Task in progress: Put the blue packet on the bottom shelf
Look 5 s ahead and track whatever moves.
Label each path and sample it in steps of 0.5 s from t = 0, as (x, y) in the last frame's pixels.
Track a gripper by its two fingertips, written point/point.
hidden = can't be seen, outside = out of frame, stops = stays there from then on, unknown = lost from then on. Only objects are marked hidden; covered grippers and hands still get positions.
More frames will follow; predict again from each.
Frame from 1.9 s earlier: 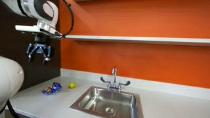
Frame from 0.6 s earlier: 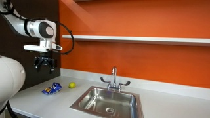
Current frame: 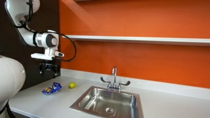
blue snack packet: (52, 89) (52, 89) (52, 89) (52, 89) (52, 89) (52, 90) (52, 90) (53, 88) (55, 86) (55, 83) (55, 79)
gripper: (54, 78)/(43, 77) (56, 82)/(46, 81) (57, 86)/(47, 84) (58, 88)/(48, 86) (58, 89)/(49, 87) (56, 90)/(50, 89) (53, 91)/(52, 91) (54, 90)/(53, 90) (55, 87)/(55, 87) (55, 84)/(55, 84) (55, 79)/(55, 79)

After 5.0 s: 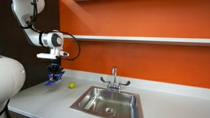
blue snack packet: (55, 79) (55, 66) (54, 49) (59, 28) (72, 20) (82, 25) (85, 29) (86, 33) stops
gripper: (55, 79)/(55, 79) (55, 66)/(55, 66) (54, 49)/(54, 49) (59, 28)/(59, 28) (72, 21)/(72, 21) (83, 26)/(83, 26) (84, 29)/(84, 29) (87, 32)/(85, 32) (88, 30)/(82, 31) (86, 29)/(79, 29) (82, 27)/(75, 29)

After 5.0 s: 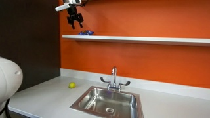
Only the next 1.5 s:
gripper: (82, 27)/(75, 29) (70, 32)/(62, 33) (61, 44)/(53, 46) (62, 59)/(52, 60)

